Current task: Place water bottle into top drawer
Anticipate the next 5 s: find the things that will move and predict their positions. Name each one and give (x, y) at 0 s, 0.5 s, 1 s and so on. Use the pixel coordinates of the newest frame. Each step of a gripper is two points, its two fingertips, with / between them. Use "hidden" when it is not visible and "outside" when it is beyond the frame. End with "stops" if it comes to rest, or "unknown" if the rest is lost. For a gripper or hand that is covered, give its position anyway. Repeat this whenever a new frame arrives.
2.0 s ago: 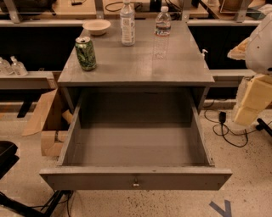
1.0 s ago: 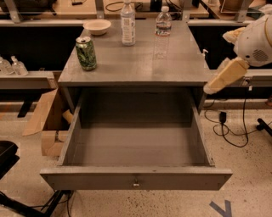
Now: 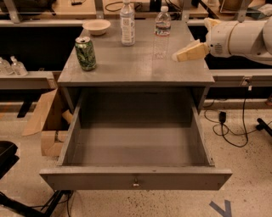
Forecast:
clear water bottle with white cap: (162, 33) (162, 33) (162, 33) (162, 33) (162, 33) (162, 33) (162, 33) (162, 33) (161, 31) (160, 27) (159, 22)
robot gripper: (173, 58)/(206, 21) (170, 53)/(202, 18) (159, 45)/(191, 16) (151, 37)/(185, 13) (148, 33)/(181, 13) (147, 32)/(181, 16) (149, 31)/(176, 19) (152, 29)/(167, 22) (152, 26)/(163, 20) (151, 23)/(160, 17) (149, 19)/(157, 13)

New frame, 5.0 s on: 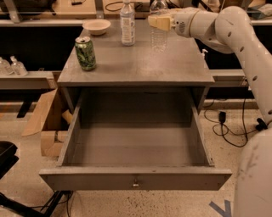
clear water bottle with white cap: (159, 22) (162, 27) (160, 54) (156, 71) (148, 84) (136, 97) (125, 107) (118, 113) (110, 119) (110, 122) (111, 122)
robot gripper: (149, 19)/(157, 13) (152, 24)/(161, 16) (150, 53)/(159, 43) (146, 70)/(154, 59) (139, 84)/(146, 73) (127, 96)/(134, 86) (117, 106)/(123, 96) (110, 112)/(115, 102) (102, 118)/(108, 108) (101, 122)/(107, 112) (102, 122)/(109, 112)

